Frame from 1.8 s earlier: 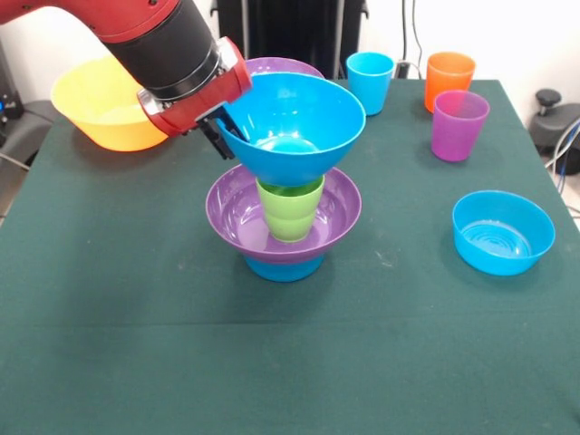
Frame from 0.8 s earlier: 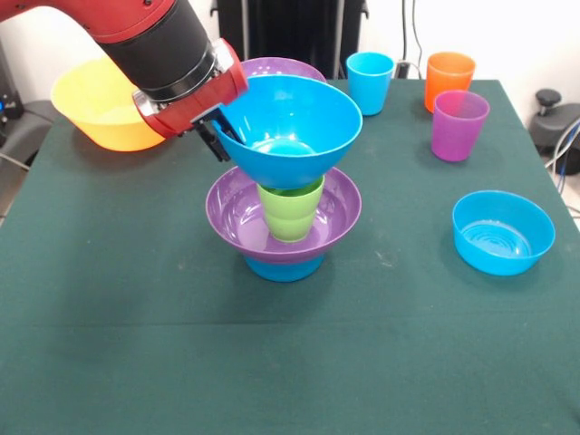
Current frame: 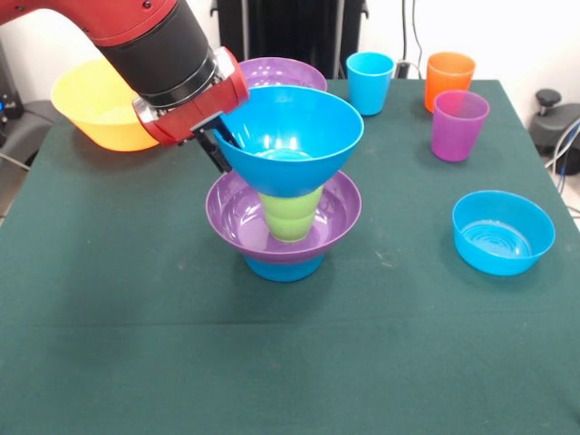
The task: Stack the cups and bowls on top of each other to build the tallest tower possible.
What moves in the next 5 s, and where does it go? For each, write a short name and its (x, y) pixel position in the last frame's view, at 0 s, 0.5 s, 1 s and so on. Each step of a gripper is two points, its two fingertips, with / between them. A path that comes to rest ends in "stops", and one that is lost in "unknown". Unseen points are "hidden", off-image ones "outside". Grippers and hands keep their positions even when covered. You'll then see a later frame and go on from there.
large blue bowl: (289, 140) (288, 140) (287, 139) (290, 136) (296, 131) (297, 129) (289, 127) (253, 124) stops
green cup: (290, 203) (290, 203) (290, 203) (290, 203) (290, 203) (292, 199) (294, 193) (299, 180) (306, 180) (311, 189) (314, 193)
gripper: (236, 161)/(236, 161) (236, 161)/(236, 161) (232, 158)/(232, 158) (236, 155)/(236, 155) (243, 151)/(243, 151) (247, 149)/(247, 149) (263, 139)/(231, 158) (263, 134)/(232, 153) (262, 133)/(232, 152) (258, 127)/(226, 147) (249, 121)/(215, 140)

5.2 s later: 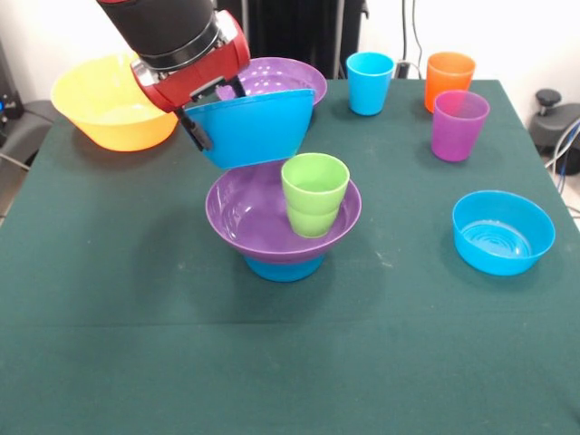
large blue bowl: (253, 127) (286, 109) (288, 114) (286, 109) (292, 102) (304, 95) (310, 99) (318, 111) (322, 115) (324, 116) (320, 121)
gripper: (248, 121)/(215, 140) (236, 128)/(228, 132) (233, 130)/(233, 130) (234, 128)/(234, 128) (238, 117)/(238, 117) (250, 108)/(250, 108) (255, 112)/(255, 112) (262, 124)/(262, 124) (267, 129)/(267, 129) (268, 130)/(268, 130) (264, 134)/(264, 134)

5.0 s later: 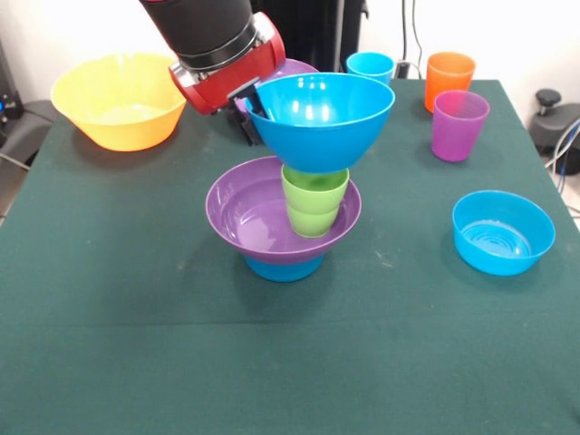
large blue bowl: (320, 121) (319, 127) (321, 130) (324, 131) (325, 132) (320, 133) (316, 132) (315, 132) (315, 132) stops
gripper: (264, 134)/(264, 134) (263, 140)/(263, 140) (264, 142)/(264, 142) (268, 145)/(268, 145) (271, 145)/(271, 145) (262, 145)/(262, 145) (259, 144)/(259, 144) (259, 144)/(259, 144) (258, 144)/(258, 144) (273, 136)/(242, 153) (274, 136)/(242, 154)

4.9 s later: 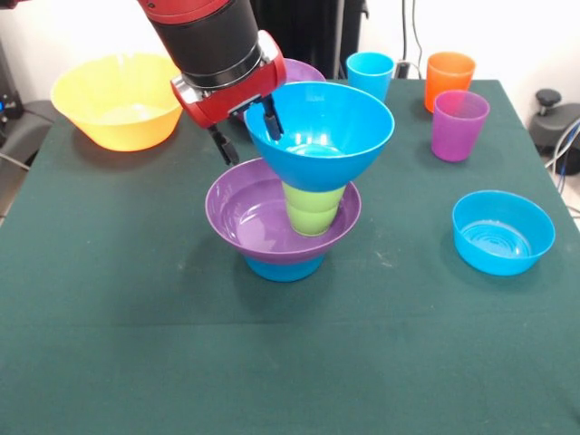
gripper: (274, 136)/(242, 154) (270, 130)/(237, 149) (256, 112)/(222, 130) (241, 77)/(206, 95) (202, 51)/(164, 70) (149, 46)/(105, 66) (130, 51)/(78, 71) (160, 74)/(107, 95) (195, 102)/(143, 125) stops

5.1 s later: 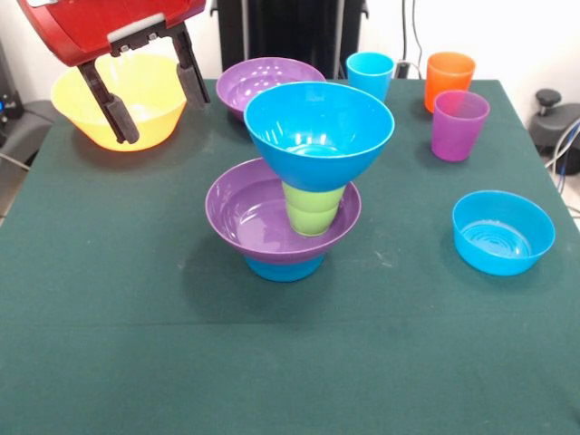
gripper: (196, 105)/(144, 129) (186, 104)/(133, 128) (206, 109)/(151, 133) (249, 125)/(190, 150) (295, 120)/(235, 145) (359, 140)/(300, 161) (430, 172)/(371, 186) (487, 177)/(433, 190) (464, 145)/(416, 159) (419, 98)/(384, 117) (433, 82)/(405, 102)

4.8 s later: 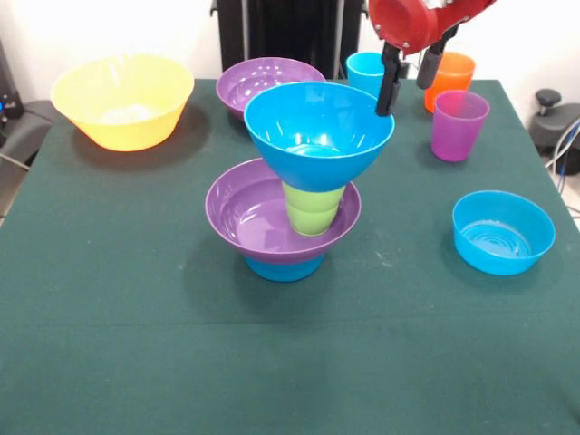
gripper: (425, 84)/(396, 104) (456, 78)/(432, 98) (467, 72)/(447, 92) (466, 63)/(449, 84) (484, 71)/(470, 91) (483, 92)/(469, 113) (452, 105)/(437, 125) (436, 108)/(420, 128) (441, 116)/(424, 135) (473, 122)/(453, 139) (484, 109)/(462, 124)

